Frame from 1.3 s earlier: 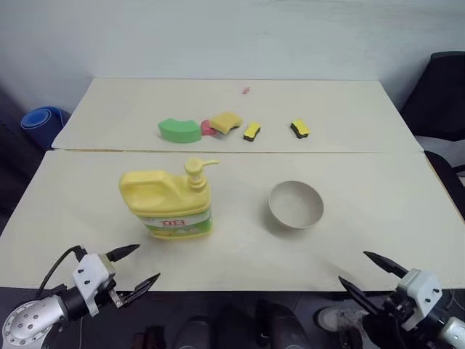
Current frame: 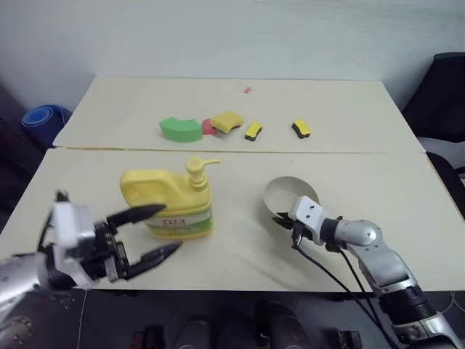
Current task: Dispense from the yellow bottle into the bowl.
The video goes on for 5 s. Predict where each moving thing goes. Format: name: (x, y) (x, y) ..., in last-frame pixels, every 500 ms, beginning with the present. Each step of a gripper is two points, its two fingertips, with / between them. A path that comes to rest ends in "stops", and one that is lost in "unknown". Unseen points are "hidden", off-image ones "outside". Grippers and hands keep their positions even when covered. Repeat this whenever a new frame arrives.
beige bowl: (291, 200) (267, 173) (249, 171) (248, 177) (249, 182) (251, 186) (254, 184) (255, 170) (250, 160) (246, 159) (244, 158)
left gripper: (166, 206)/(182, 243) (184, 149)/(188, 159) (199, 145)/(200, 148) (204, 153)/(205, 156) (211, 170)/(211, 174) (209, 172)/(209, 176) (208, 156)/(208, 160) (211, 147)/(211, 150) (209, 148)/(209, 151) (207, 151)/(207, 155) (208, 155)/(208, 159)
right gripper: (276, 214)/(272, 218) (258, 194)/(255, 202) (247, 193)/(243, 203) (247, 201)/(244, 211) (250, 205)/(246, 216) (251, 210)/(248, 220) (254, 208)/(251, 218) (253, 193)/(250, 203) (247, 184)/(245, 193) (244, 182)/(241, 192) (242, 182)/(239, 191)

